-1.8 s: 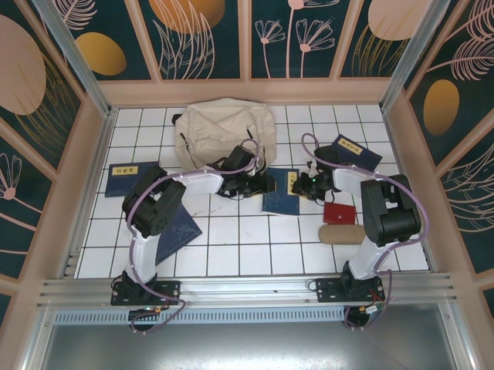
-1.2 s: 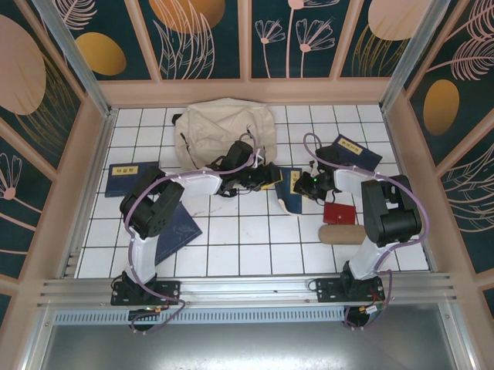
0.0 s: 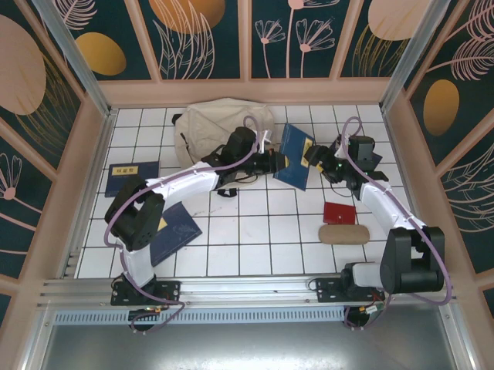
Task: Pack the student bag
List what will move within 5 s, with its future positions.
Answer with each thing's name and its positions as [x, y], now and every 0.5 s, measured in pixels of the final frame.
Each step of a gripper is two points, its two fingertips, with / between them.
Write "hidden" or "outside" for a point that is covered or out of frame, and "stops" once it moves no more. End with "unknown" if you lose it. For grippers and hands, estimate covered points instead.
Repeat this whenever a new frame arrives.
teal-blue book with yellow label: [294, 156] [284, 129] [279, 117] [286, 124] [298, 143] [306, 155] [308, 157] [307, 157] [303, 157] [282, 161] [252, 160]
robot's left gripper: [285, 163]/[286, 163] [273, 134]/[274, 133] [272, 124]/[272, 123] [265, 135]/[268, 129] [226, 147]/[249, 147] [244, 160]/[265, 170] [235, 159]/[255, 171] [225, 153]/[243, 162] [215, 168]/[229, 177] [223, 146]/[223, 146] [227, 116]/[227, 116]
robot's right gripper: [305, 155]/[317, 166] [290, 145]/[295, 159] [289, 132]/[285, 144] [291, 138]/[290, 139] [303, 153]/[304, 154] [312, 163]/[313, 165] [312, 164]/[313, 165] [312, 164]/[312, 165] [308, 164]/[309, 166] [291, 168]/[292, 169] [262, 170]/[263, 171]

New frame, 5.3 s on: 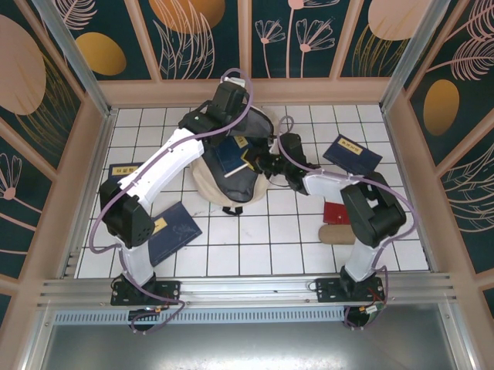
beige backpack: [232, 151] [237, 149] [238, 148] [239, 148] [239, 151] [239, 151] [239, 151] [239, 151] [239, 151] [242, 146] [247, 140]
teal-blue book with yellow label: [233, 153] [225, 136] [227, 137] [228, 137] hidden hidden hidden hidden hidden hidden hidden
navy book with yellow label and cover drawing: [166, 234] [166, 234] [166, 234] [166, 234] [166, 234] [166, 234] [166, 234] [166, 234] [171, 230] [190, 205] [203, 187]
robot's left gripper: [233, 109]/[233, 109] [239, 102]/[239, 102] [241, 105]/[241, 106] [239, 105]/[240, 105] [237, 146]/[237, 146] [201, 147]/[222, 145] [146, 170]/[165, 154] [133, 171]/[151, 152] [135, 170]/[152, 150] [143, 177]/[159, 157] [166, 202]/[179, 182]
robot's right gripper: [243, 157]/[244, 158] [235, 143]/[235, 144] [232, 135]/[236, 144] [240, 144]/[248, 156] [273, 158]/[286, 165] [252, 154]/[266, 155] [180, 192]/[190, 187] [172, 208]/[180, 202] [182, 211]/[183, 211] [211, 182]/[211, 181] [229, 178]/[229, 178]

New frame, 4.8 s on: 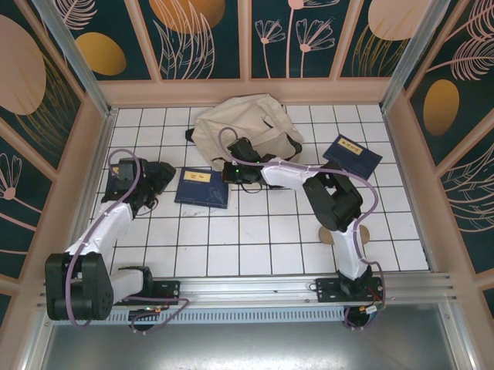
navy book with yellow label and cover drawing: [202, 187] [204, 187] [204, 185] [204, 182] [200, 172] [196, 134] [213, 129] [222, 125] [263, 118] [339, 140] [352, 150]
robot's left gripper: [157, 192]/[171, 172] [181, 203]/[190, 189] [186, 202]/[193, 190] [196, 187]/[200, 179] [197, 179]/[198, 177] [193, 136]/[193, 134] [213, 132]/[214, 131] [217, 127]/[217, 126] [214, 131]/[225, 120] [262, 140]/[283, 145] [269, 162]/[288, 175]
robot's right gripper: [226, 177]/[226, 177] [228, 178]/[228, 178] [228, 178]/[228, 178] [227, 179]/[227, 179] [222, 178]/[229, 181] [233, 149]/[243, 158] [237, 132]/[240, 144] [239, 131]/[239, 135] [278, 127]/[279, 128] [355, 151]/[356, 152] [357, 158]/[358, 160]

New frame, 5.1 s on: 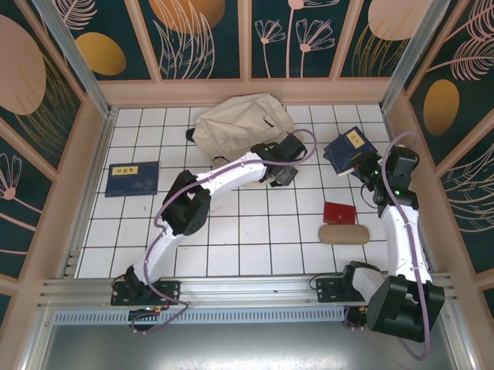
beige backpack: [248, 140] [248, 140] [248, 138] [248, 139] [250, 142] [252, 144] [252, 145] [252, 147] stops
navy book with yellow label and cover drawing: [351, 151] [348, 150] [302, 163] [271, 157] [254, 142] [247, 134] [247, 134] [247, 135] [248, 136] hidden hidden
robot's left gripper: [267, 161]/[285, 173] [266, 152]/[272, 155] [261, 131]/[261, 132] [259, 113]/[260, 114] [260, 103]/[261, 103] [260, 103]/[261, 104] [256, 102]/[257, 102] [254, 105]/[254, 105] [245, 131]/[268, 138] [173, 131]/[201, 127] [135, 162]/[155, 146]
robot's right gripper: [356, 159]/[357, 160] [354, 157]/[355, 159] [318, 169]/[319, 170] [290, 166]/[290, 167] [259, 147]/[260, 148] [251, 136]/[252, 137] [247, 134]/[251, 145] [257, 151]/[264, 162] [305, 152]/[315, 163] [304, 147]/[321, 160] [304, 141]/[322, 153]

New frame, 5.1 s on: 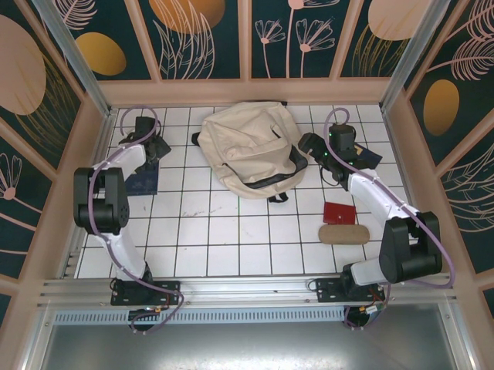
navy book with yellow label: [132, 179] [134, 178] [174, 178] [188, 183] [188, 183] [188, 183] [190, 183] [190, 179] [184, 169] [177, 159] [188, 146]
robot's left gripper: [140, 164]/[159, 150] [153, 167]/[171, 154] [192, 182]/[211, 171] [194, 175]/[214, 162] [159, 184]/[175, 171] [163, 190]/[176, 180] [169, 193]/[180, 184] [179, 187]/[187, 180] [190, 185]/[195, 178] [185, 181]/[186, 180] [174, 146]/[175, 145]
robot's right gripper: [304, 142]/[322, 153] [304, 142]/[322, 153] [303, 142]/[320, 153] [273, 140]/[289, 147] [198, 167]/[208, 167] [200, 176]/[207, 175] [201, 179]/[206, 179] [206, 175]/[211, 175] [205, 175]/[210, 175] [202, 176]/[213, 177] [231, 145]/[245, 149]

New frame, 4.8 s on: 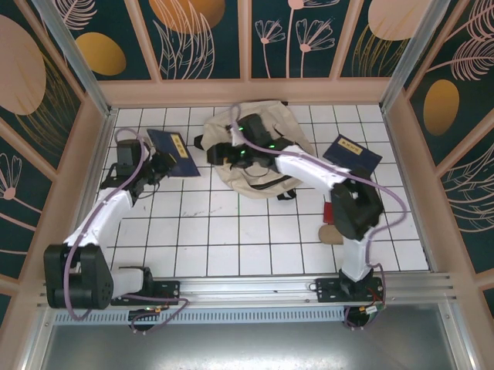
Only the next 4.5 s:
navy book with yellow label: [174, 153] [209, 135] [244, 116] [246, 109] [249, 117] [312, 114] [354, 138] [352, 142] [342, 147] [302, 169]
robot's left gripper: [171, 163]/[172, 161] [209, 136]/[211, 135] [239, 127]/[240, 125] [244, 119]/[244, 118] [243, 128]/[245, 119] [239, 132]/[258, 125] [275, 160]/[297, 170] [268, 169]/[283, 180] [269, 154]/[270, 155] [257, 115]/[258, 116]
robot's right gripper: [208, 160]/[224, 161] [256, 150]/[268, 159] [267, 134]/[268, 147] [263, 125]/[261, 135] [258, 124]/[258, 126] [314, 123]/[315, 124] [355, 143]/[356, 145] [354, 147]/[355, 149] [349, 150]/[351, 152] [311, 172]/[312, 174]

